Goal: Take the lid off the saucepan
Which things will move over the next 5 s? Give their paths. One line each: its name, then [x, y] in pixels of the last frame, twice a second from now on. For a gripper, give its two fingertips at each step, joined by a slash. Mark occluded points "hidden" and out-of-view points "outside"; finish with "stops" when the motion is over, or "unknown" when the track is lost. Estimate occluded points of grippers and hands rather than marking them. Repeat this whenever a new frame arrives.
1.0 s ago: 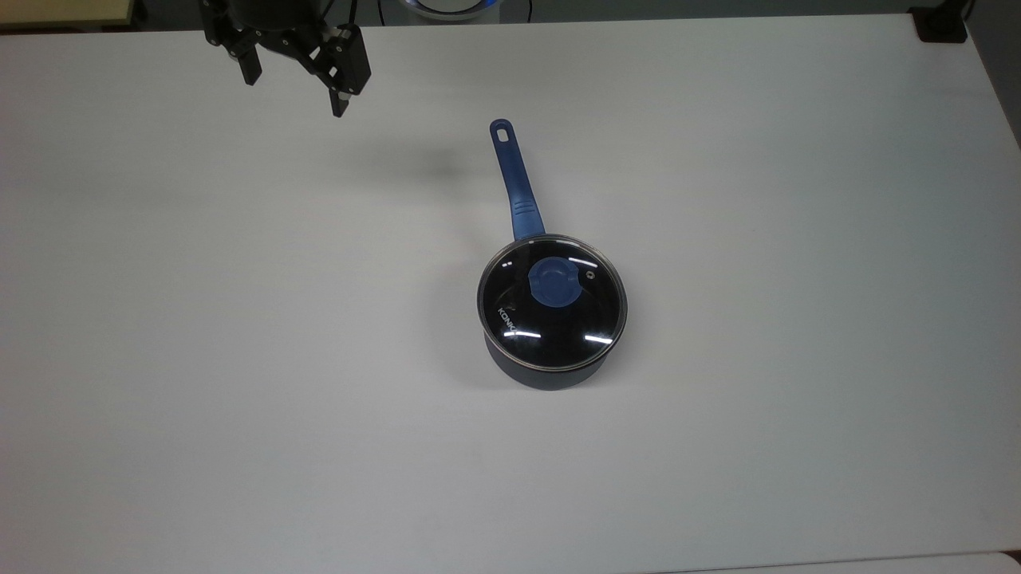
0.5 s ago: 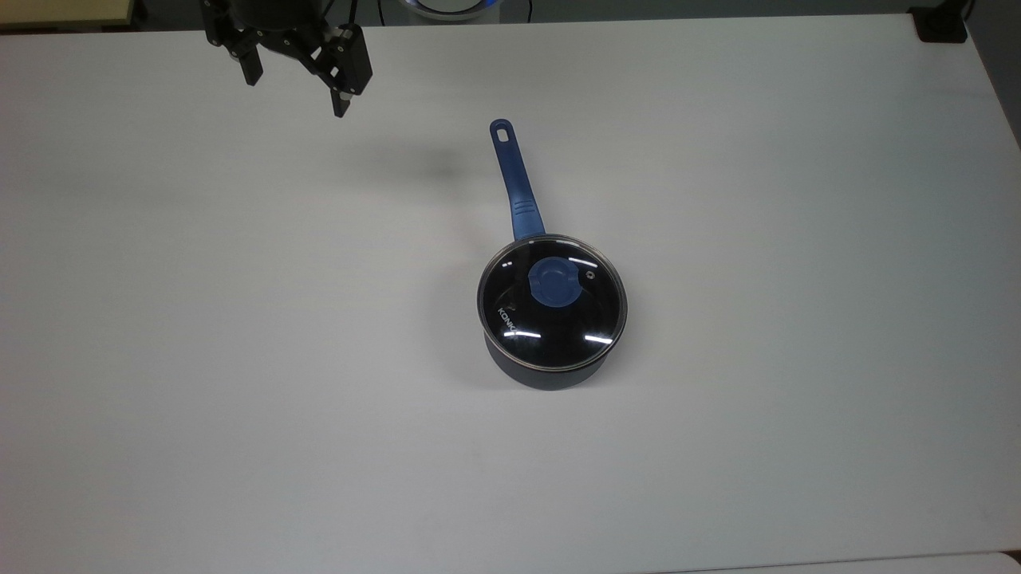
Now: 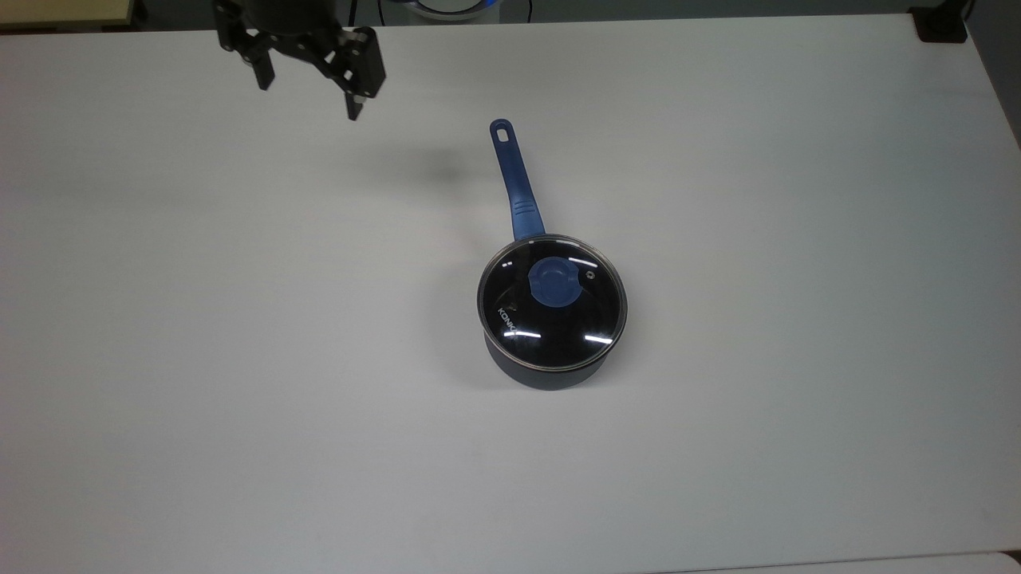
glass lid with blue knob: [552, 301] [552, 301] [552, 301] [552, 301] [552, 304] [548, 306] [450, 296] [312, 275] [287, 278] [292, 285] [292, 285]
gripper: [272, 86]/[353, 113] [419, 160]/[502, 178] [510, 252]/[590, 263] [512, 270]/[586, 278] [521, 276]/[585, 282] [526, 280]/[576, 284] [442, 268]/[497, 274] [267, 240]/[316, 249] [262, 251]/[307, 260] [261, 255]/[314, 266] [273, 203]/[348, 219]

